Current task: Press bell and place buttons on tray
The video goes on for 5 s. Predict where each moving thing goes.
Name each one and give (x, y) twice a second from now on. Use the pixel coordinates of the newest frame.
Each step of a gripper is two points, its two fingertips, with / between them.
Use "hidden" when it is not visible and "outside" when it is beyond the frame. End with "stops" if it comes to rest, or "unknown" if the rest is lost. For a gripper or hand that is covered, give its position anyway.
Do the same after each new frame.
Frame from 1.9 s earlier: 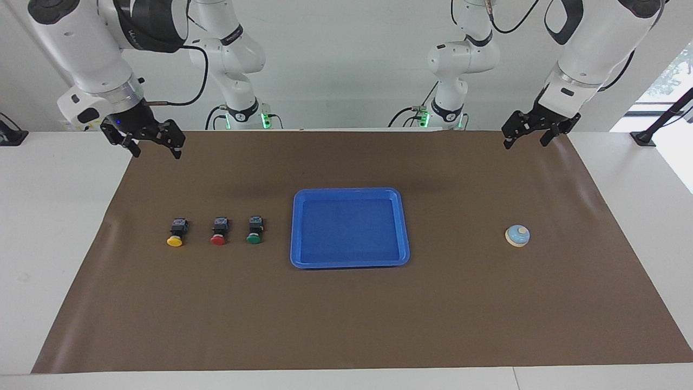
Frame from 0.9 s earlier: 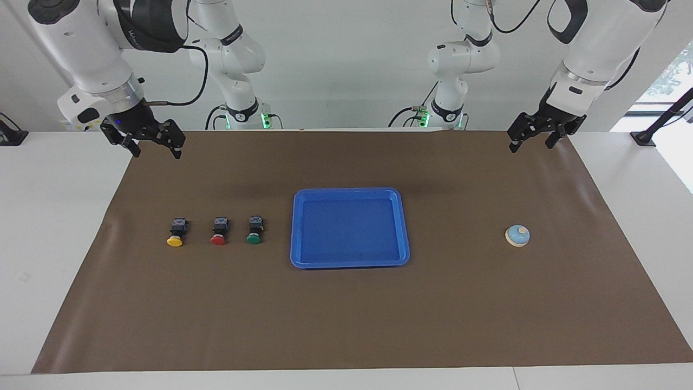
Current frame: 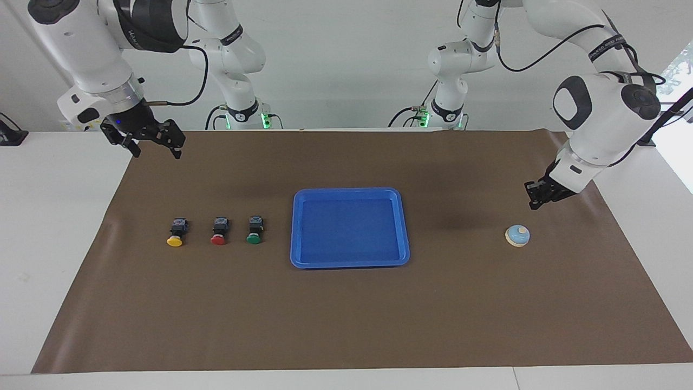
robot's left gripper: (534, 207)/(534, 207) (536, 225)/(536, 225) (533, 227)/(533, 227) (530, 230)/(530, 229) (524, 232)/(524, 232) (526, 232)/(527, 232) (528, 230)/(528, 230) (545, 190)/(548, 190) (524, 148)/(553, 148) (510, 143)/(546, 145) (509, 138)/(546, 139)

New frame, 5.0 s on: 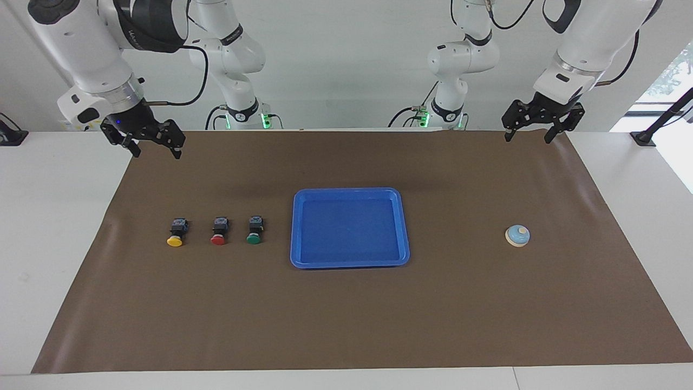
robot's left gripper: (509, 138)/(546, 139) (498, 139)/(535, 141) stops
robot's right gripper: (139, 154)/(177, 156) (139, 154)/(177, 156) (139, 154)/(177, 156) (139, 154)/(177, 156) (139, 154)/(177, 156) (131, 154)/(169, 157) (125, 193)/(161, 195) (154, 227)/(186, 227) (169, 224)/(199, 224) (171, 230)/(192, 230) (178, 231)/(192, 230)

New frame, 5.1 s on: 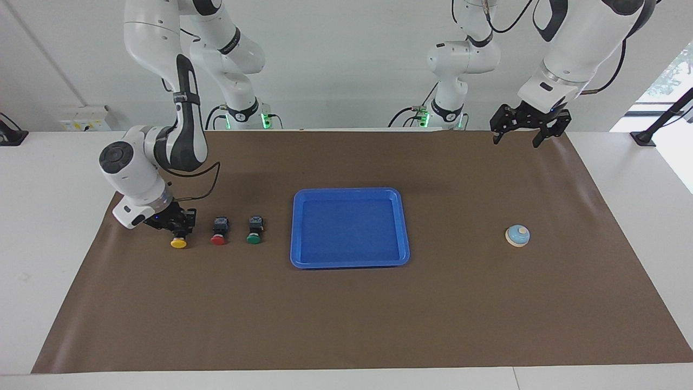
yellow push button: (180, 234) (252, 227) (304, 224) stops
red push button: (220, 231) (220, 231) (220, 231) (220, 231) (220, 231) (220, 231) (224, 229) (229, 225) (273, 216) (311, 222) (325, 232)
robot's right gripper: (182, 230)/(197, 229) (265, 219)/(279, 220) (299, 222)/(312, 223) (279, 223)/(306, 224) (225, 232)/(257, 231) (208, 231)/(239, 229) (215, 234)/(235, 233) (221, 231)/(232, 230) (287, 219)/(299, 219) (321, 232)/(331, 232) (318, 235)/(333, 235)

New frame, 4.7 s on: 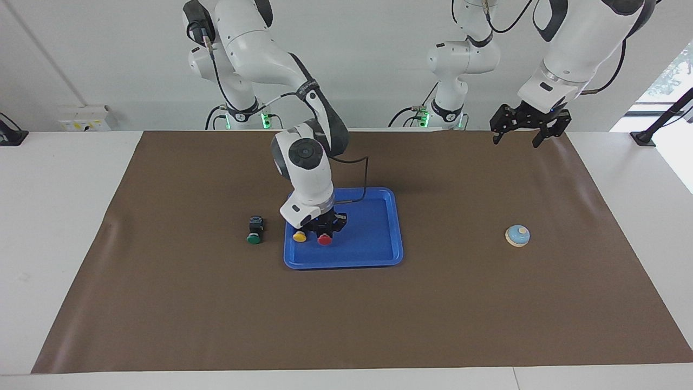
green push button: (254, 230) (254, 230) (254, 230) (254, 230) (255, 229) (270, 221) (316, 203) (352, 204) (346, 224) (342, 234) (342, 234)
robot's right gripper: (319, 236)/(330, 236) (305, 231)/(332, 230) (245, 236)/(277, 234) (239, 235)/(268, 232) (245, 234)/(265, 232) (250, 229)/(261, 227) (310, 207)/(321, 206) (345, 215)/(356, 215) (338, 233)/(349, 233) (327, 221)/(358, 221) (262, 179)/(301, 175)

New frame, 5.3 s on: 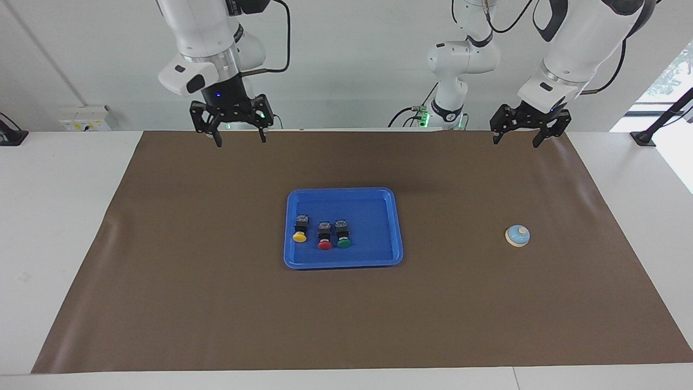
robot's left gripper: (498, 141)/(534, 144) (498, 141)/(534, 144) (498, 141)/(534, 144) (498, 141)/(534, 144) (498, 141)/(534, 144) (486, 143)/(523, 147) (520, 168)/(525, 168) (537, 198)/(537, 198) (536, 219)/(537, 219) (531, 232)/(532, 232) (527, 237)/(528, 237)
robot's right gripper: (216, 142)/(257, 138) (157, 135)/(198, 134) (150, 127)/(189, 128) stops

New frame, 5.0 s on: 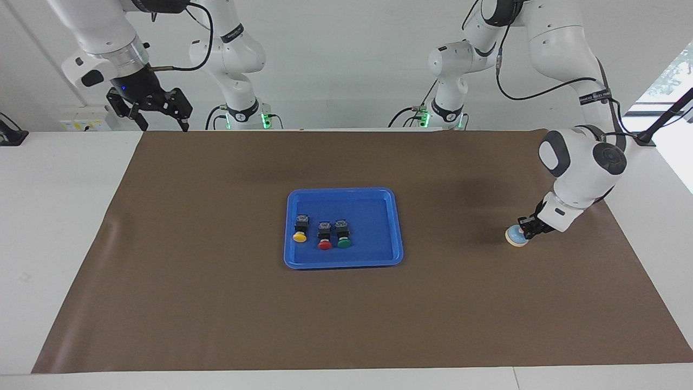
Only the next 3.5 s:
robot's left gripper: (528, 236)/(528, 236) (538, 229)/(538, 229) (526, 234)/(526, 234) (547, 214)/(548, 214) (558, 148)/(573, 147) (531, 145)/(567, 146) (525, 140)/(559, 141) (526, 139)/(560, 139)

